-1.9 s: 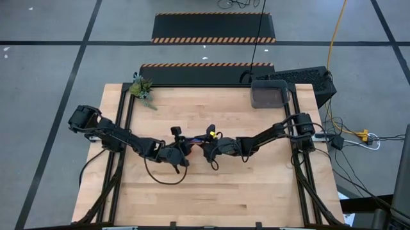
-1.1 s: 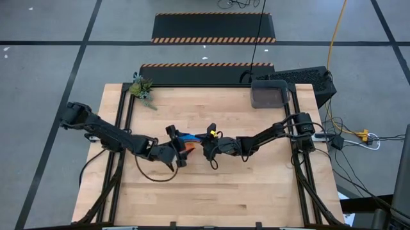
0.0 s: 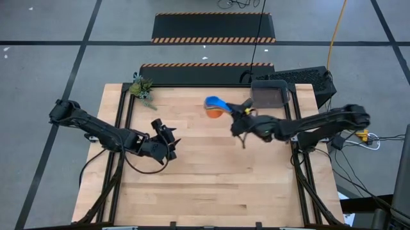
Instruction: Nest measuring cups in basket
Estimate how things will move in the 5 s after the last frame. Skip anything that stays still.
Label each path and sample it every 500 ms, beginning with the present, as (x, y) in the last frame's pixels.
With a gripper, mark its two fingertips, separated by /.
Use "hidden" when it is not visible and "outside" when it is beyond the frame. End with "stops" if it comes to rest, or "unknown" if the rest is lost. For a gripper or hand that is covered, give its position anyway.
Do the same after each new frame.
stack of colorful measuring cups: (217, 107) (250, 91) (258, 89) (263, 88) (263, 90) (258, 95) (253, 99) (249, 101) (248, 101) (247, 97) (248, 96)
gray plastic basket: (269, 94) (269, 94) (269, 94) (269, 94) (269, 94) (263, 96) (258, 98) (254, 99) stops
robot's left gripper: (177, 129)/(181, 139) (196, 120)/(199, 130) (207, 112)/(210, 121) (208, 110)/(210, 119) (209, 114)/(210, 124) (207, 116)/(208, 126) stops
robot's right gripper: (224, 108)/(225, 106) (257, 94)/(258, 92) (265, 90)/(266, 89) (270, 87)/(270, 86) (269, 89)/(269, 87) (269, 92)/(269, 90) (260, 97)/(261, 95) (254, 100)/(255, 97) (252, 98)/(252, 96) (253, 97)/(253, 95) (252, 93)/(252, 91)

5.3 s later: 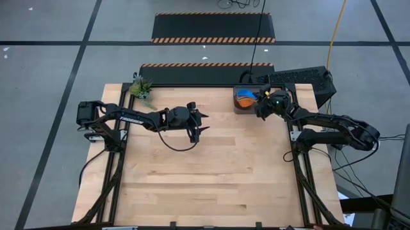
robot's right gripper: (253, 95)/(253, 93) (254, 97)/(253, 93) (253, 100)/(253, 94) (254, 101)/(255, 94) (255, 101)/(257, 93) (255, 101)/(257, 94) (255, 101)/(257, 95) (254, 97)/(259, 92) (247, 90)/(254, 84) (249, 92)/(255, 87) (248, 94)/(255, 88)

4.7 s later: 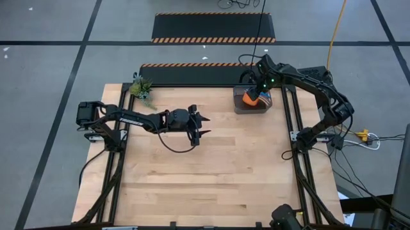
robot's left gripper: (210, 121)/(210, 131) (210, 121)/(211, 131) (210, 121)/(210, 131) (210, 121)/(210, 130) (210, 120)/(210, 130) (207, 115)/(209, 125) (203, 119)/(204, 126) (200, 127)/(200, 127) (197, 127)/(197, 128) (186, 125)/(186, 125) (175, 122)/(175, 123)
robot's right gripper: (249, 94)/(255, 89) (248, 95)/(255, 89) (248, 98)/(254, 92) (245, 102)/(250, 96) (242, 103)/(247, 96) (234, 111)/(237, 100) (237, 124)/(238, 114) (241, 129)/(241, 128) (245, 129)/(245, 129) stops

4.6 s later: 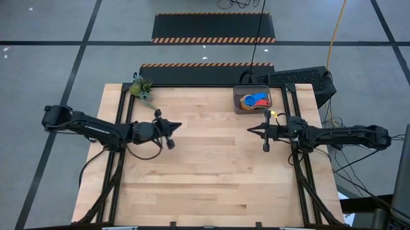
robot's left gripper: (183, 124)/(183, 124) (174, 122)/(174, 123) (173, 121)/(173, 122) (169, 122)/(169, 122) (168, 123)/(168, 124) (167, 123)/(167, 123) (166, 122)/(166, 123) stops
robot's right gripper: (247, 130)/(247, 130) (248, 130)/(248, 130) (250, 127)/(250, 127) (249, 130)/(249, 130) (250, 129)/(250, 129) (251, 128)/(251, 128) (251, 137)/(251, 137) (256, 139)/(256, 139) (259, 144)/(259, 144) (256, 140)/(256, 140) (256, 138)/(256, 138)

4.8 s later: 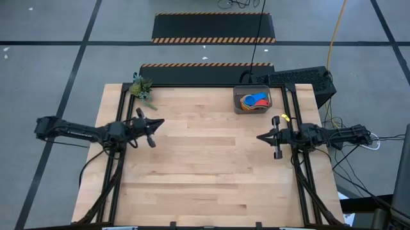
robot's left gripper: (165, 120)/(165, 121) (161, 121)/(162, 122) (160, 127)/(160, 127) (161, 131)/(161, 132) stops

